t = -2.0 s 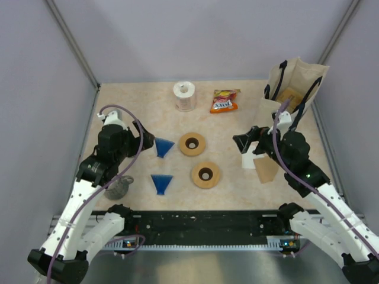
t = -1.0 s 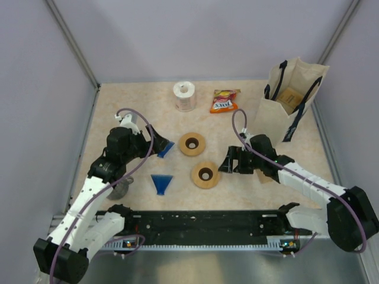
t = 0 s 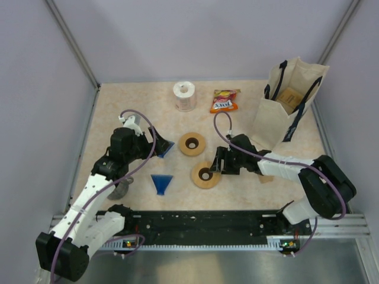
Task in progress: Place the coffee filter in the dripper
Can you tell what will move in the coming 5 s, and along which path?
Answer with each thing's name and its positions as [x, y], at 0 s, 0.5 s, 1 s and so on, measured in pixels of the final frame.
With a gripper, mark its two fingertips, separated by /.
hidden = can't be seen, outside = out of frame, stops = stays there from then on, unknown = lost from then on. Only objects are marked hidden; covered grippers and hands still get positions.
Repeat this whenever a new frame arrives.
wooden ring holder: [205, 175] [206, 175] [208, 174] [206, 159] [201, 154] [198, 154] [184, 139] [134, 122] [122, 127] [125, 131] [126, 134]
robot's left gripper: [153, 148]/[170, 143] [152, 148]/[168, 143] [153, 148]/[169, 144] [172, 154]/[183, 152] [184, 156]/[192, 154] [190, 153]/[190, 153] [176, 141]/[177, 140] [125, 129]/[126, 127] [118, 132]/[118, 130] [120, 135]/[120, 133] [119, 142]/[121, 135]
robot's right gripper: [210, 171]/[221, 172] [208, 172]/[218, 172] [213, 172]/[221, 171] [212, 156]/[219, 154] [206, 150]/[212, 148] [204, 151]/[209, 148] [219, 135]/[239, 133] [230, 137]/[251, 136] [228, 140]/[249, 138] [225, 142]/[246, 139] [225, 143]/[245, 139]

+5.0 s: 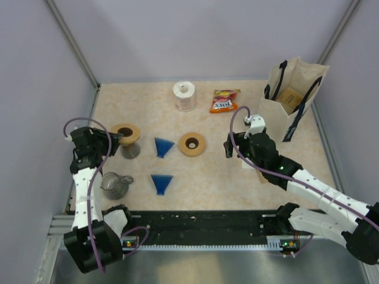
blue cone dripper: [163, 146] [163, 146] [163, 146] [163, 146] [163, 146] [163, 146] [163, 147] [164, 150] [167, 147] [156, 134] [136, 124]
robot's left gripper: [119, 142]/[121, 135] [111, 153]/[118, 134] [110, 147]/[120, 129] [138, 148]/[156, 137] [148, 144]/[166, 135] [149, 142]/[163, 135] [152, 144]/[162, 140] [156, 143]/[159, 142] [158, 142]/[158, 142] [147, 127]/[147, 127] [115, 125]/[115, 125]

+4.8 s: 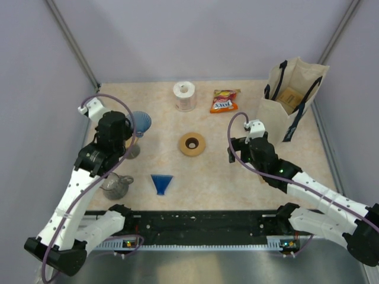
wooden ring holder: [126, 135] [126, 135] [126, 135] [126, 136] [127, 137] [128, 132] [130, 132] stops
blue cone dripper: [139, 123] [129, 126] [124, 126] [125, 127] [124, 128] [124, 124] stops
robot's left gripper: [124, 124]/[124, 124] [109, 129]/[109, 129] [110, 128]/[110, 128] [110, 129]/[110, 129] [111, 132]/[111, 132] [112, 129]/[112, 129] [113, 128]/[113, 128] [114, 127]/[114, 127] [115, 134]/[117, 132] [113, 140]/[125, 130] [114, 140]/[131, 127]

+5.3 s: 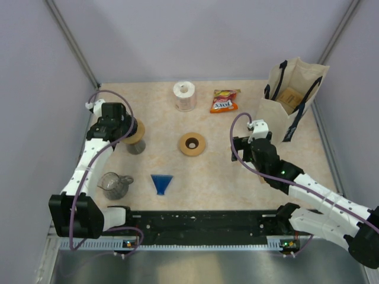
brown paper coffee filter: [266, 169] [266, 169] [266, 169] [266, 169] [266, 169] [266, 168] [266, 166] [266, 165] [266, 164] stops
robot's left gripper: [113, 138]/[130, 125] [111, 131]/[128, 118] [105, 131]/[124, 117] [150, 118]/[169, 114] [167, 130]/[184, 128] [167, 129]/[184, 127] [167, 129]/[184, 127] [168, 130]/[185, 128] stops
robot's right gripper: [232, 146]/[254, 142] [233, 146]/[254, 142] [235, 145]/[257, 142] [251, 153]/[272, 160] [261, 164]/[275, 179] [258, 168]/[270, 183] [259, 164]/[268, 180] [261, 161]/[270, 176] [261, 157]/[270, 171] [264, 157]/[269, 165] [271, 162]/[271, 163]

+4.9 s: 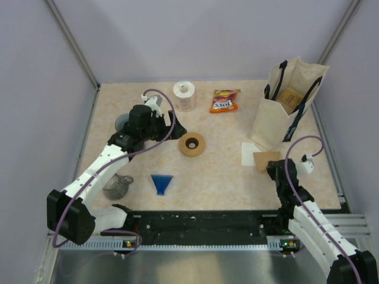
brown paper coffee filter: [266, 161] [248, 157] [226, 151] [202, 158] [199, 168] [199, 169] [198, 163] [202, 153] [203, 151] [200, 150] [196, 149]
robot's left gripper: [169, 133]/[186, 131] [168, 132]/[185, 130] [168, 132]/[185, 131] [170, 134]/[186, 134] [191, 151]/[205, 155] [194, 155]/[207, 161] [199, 160]/[205, 163] [198, 149]/[198, 149] [197, 148]/[197, 148] [196, 146]/[196, 146] [193, 145]/[193, 145]
robot's right gripper: [270, 162]/[271, 162] [267, 153]/[267, 153] [236, 147]/[236, 147] [211, 160]/[210, 159] [210, 168]/[209, 168] [211, 169]/[210, 168] [210, 166]/[210, 166] [212, 171]/[211, 171] [212, 169]/[212, 169] [211, 168]/[211, 168] [214, 172]/[210, 166]

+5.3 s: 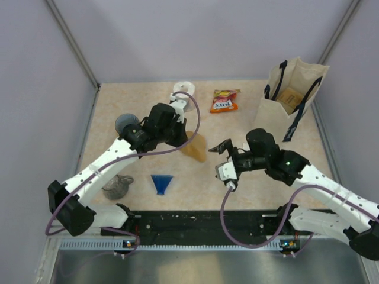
brown paper coffee filter: [193, 148] [177, 126] [141, 111] [123, 113] [126, 115] [130, 119] [131, 121] [131, 121] [129, 121] stops
robot's left gripper: [187, 139]/[187, 139] [169, 126]/[169, 126] [126, 116]/[126, 116] [118, 121]/[118, 121] [119, 122]/[119, 122] [120, 125]/[123, 122] [113, 125]/[124, 116] [122, 121]/[133, 113] [122, 121]/[130, 116] [124, 122]/[131, 118] [125, 124]/[131, 121]
robot's right gripper: [215, 176]/[208, 152] [212, 149]/[224, 125] [225, 134]/[246, 119] stops

